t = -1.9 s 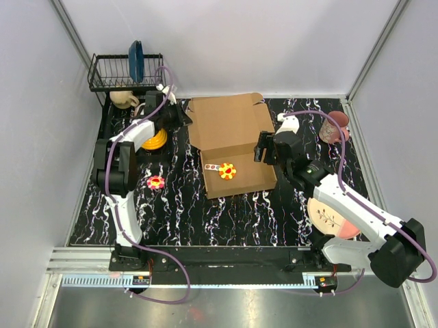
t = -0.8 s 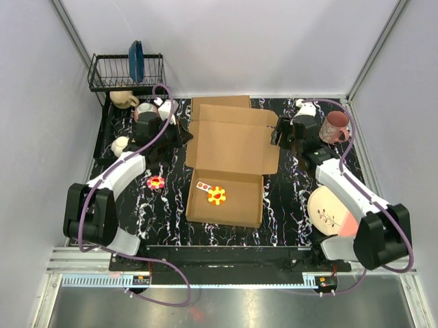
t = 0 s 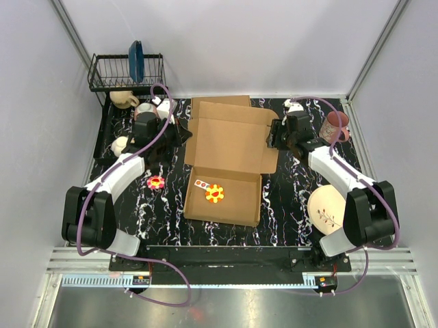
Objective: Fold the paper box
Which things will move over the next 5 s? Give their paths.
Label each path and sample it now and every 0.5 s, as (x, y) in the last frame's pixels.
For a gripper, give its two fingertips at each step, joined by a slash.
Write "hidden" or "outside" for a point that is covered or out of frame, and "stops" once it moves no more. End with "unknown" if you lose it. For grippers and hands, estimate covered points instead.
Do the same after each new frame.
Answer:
brown cardboard box with flaps: (228, 163) (230, 163) (234, 165) (237, 167) (238, 171) (240, 175) (240, 187) stops
yellow flower toy with tag: (214, 193) (216, 192) (220, 195) (224, 197) (226, 199) (227, 201) (227, 188) (229, 181) (229, 179) hidden hidden
robot's left gripper: (191, 133)/(191, 133) (191, 133)/(191, 133) (196, 139)/(196, 139) (199, 144)/(199, 144) (203, 147)/(203, 147) (205, 157)/(205, 157) (209, 176)/(210, 177) (205, 186)/(207, 186) (200, 182)/(206, 184) (180, 185)/(185, 185) (185, 178)/(194, 179)
robot's right gripper: (268, 140)/(280, 140) (273, 137)/(276, 137) (277, 140)/(277, 140) (277, 143)/(277, 143) (277, 147)/(277, 147) (279, 156)/(279, 156) (274, 175)/(274, 175) (271, 184)/(283, 186) (285, 176)/(301, 179) (260, 154)/(268, 153) (252, 184)/(255, 184)

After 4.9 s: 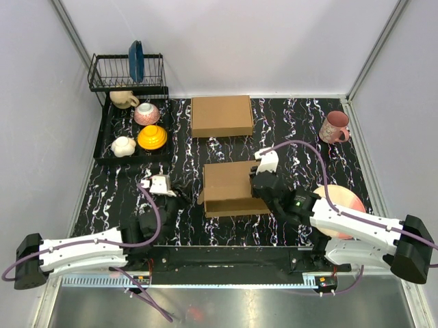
brown cardboard box with flaps: (240, 188) (239, 193) (240, 192) (239, 193) (238, 193) (238, 191) (237, 188) (230, 181) stops
robot's left gripper: (183, 180)/(191, 180) (204, 177)/(217, 180) (206, 193)/(217, 194) (192, 187)/(208, 185) (184, 188)/(201, 182) (204, 187)/(211, 185) (202, 181)/(207, 178) (191, 175)/(201, 170) (189, 178)/(200, 173) (191, 183)/(200, 179) (181, 175)/(184, 174)
robot's right gripper: (251, 178)/(254, 177) (254, 196)/(256, 196) (254, 200)/(260, 200) (265, 176)/(283, 178) (264, 181)/(280, 186) (261, 183)/(271, 186) (260, 178)/(269, 182) (251, 172)/(264, 177) (255, 181)/(268, 185) (256, 183)/(269, 187) (269, 182)/(272, 183)

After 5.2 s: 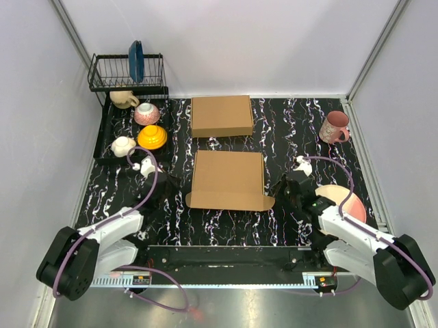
brown cardboard box with flaps: (229, 181) (229, 181) (229, 181) (230, 181) (231, 181) (232, 177) (232, 173) stops
robot's left gripper: (179, 179)/(179, 179) (187, 176)/(187, 176) (190, 175)/(190, 175) (192, 179)/(192, 179) (194, 182)/(194, 182) (193, 177)/(193, 177) (193, 164)/(193, 164) (192, 166)/(192, 166) (191, 168)/(191, 168) (192, 169)/(192, 169) (188, 167)/(191, 165)
robot's right gripper: (272, 187)/(272, 187) (268, 185)/(268, 185) (267, 185)/(267, 185) (267, 188)/(267, 188) (268, 187)/(268, 187) (270, 182)/(270, 182) (271, 174)/(271, 174) (272, 161)/(272, 161) (272, 160)/(272, 160) (271, 172)/(271, 172) (270, 170)/(272, 171)

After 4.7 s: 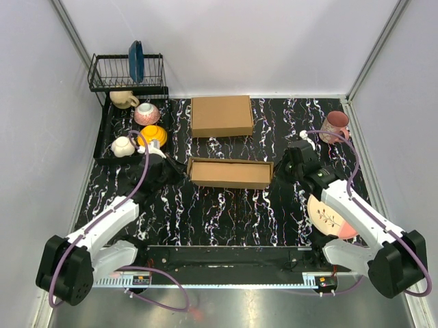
brown cardboard box with flaps: (230, 174) (229, 170) (229, 169) (232, 165) stops
robot's left gripper: (192, 168)/(192, 168) (185, 165)/(189, 162) (186, 164)/(190, 161) (187, 158)/(192, 154) (183, 155)/(189, 150) (169, 153)/(177, 146) (174, 134)/(185, 132) (187, 138)/(195, 140) (190, 143)/(195, 144) (194, 145)/(195, 146) (195, 146)/(196, 146)
robot's right gripper: (270, 172)/(270, 172) (272, 165)/(275, 166) (271, 162)/(275, 164) (278, 149)/(283, 151) (284, 138)/(291, 141) (280, 142)/(289, 145) (278, 145)/(287, 147) (277, 148)/(287, 150) (277, 150)/(287, 152) (276, 152)/(287, 154) (271, 159)/(281, 160)

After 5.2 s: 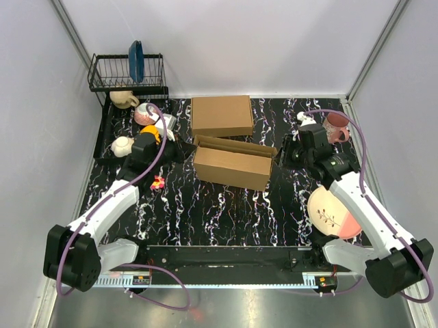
robot's right gripper: (275, 159)/(281, 159) (275, 157)/(275, 157) (273, 156)/(273, 156) (270, 156)/(270, 156) (268, 156)/(268, 156) (265, 154)/(265, 154) (262, 151)/(262, 151) (266, 155)/(266, 155) (269, 158)/(269, 158) (272, 160)/(272, 160) (270, 161)/(270, 161)

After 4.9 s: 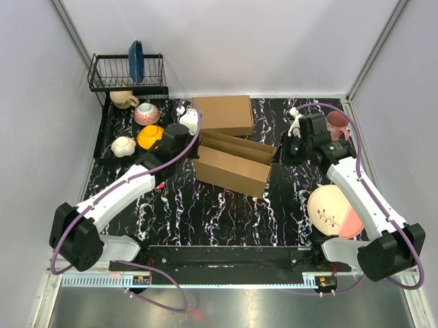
brown cardboard box with flaps: (233, 163) (232, 164) (231, 164) (230, 165) (230, 165) (229, 163) (229, 158) (229, 156) (225, 153) (223, 152) (222, 152)
robot's left gripper: (199, 143)/(199, 143) (190, 144)/(199, 146) (179, 133)/(192, 134) (208, 162)/(210, 163) (234, 181)/(236, 184) (236, 176)/(239, 178) (237, 168)/(241, 171) (238, 170)/(242, 172) (240, 168)/(244, 170) (241, 169)/(245, 171) (244, 167)/(249, 169)
robot's right gripper: (271, 161)/(271, 161) (270, 161)/(270, 161) (269, 161)/(269, 161) (268, 161)/(268, 161) (268, 161)/(268, 161) (267, 161)/(267, 161) (267, 161)/(267, 161) (266, 161)/(266, 161) (261, 156)/(261, 156) stops

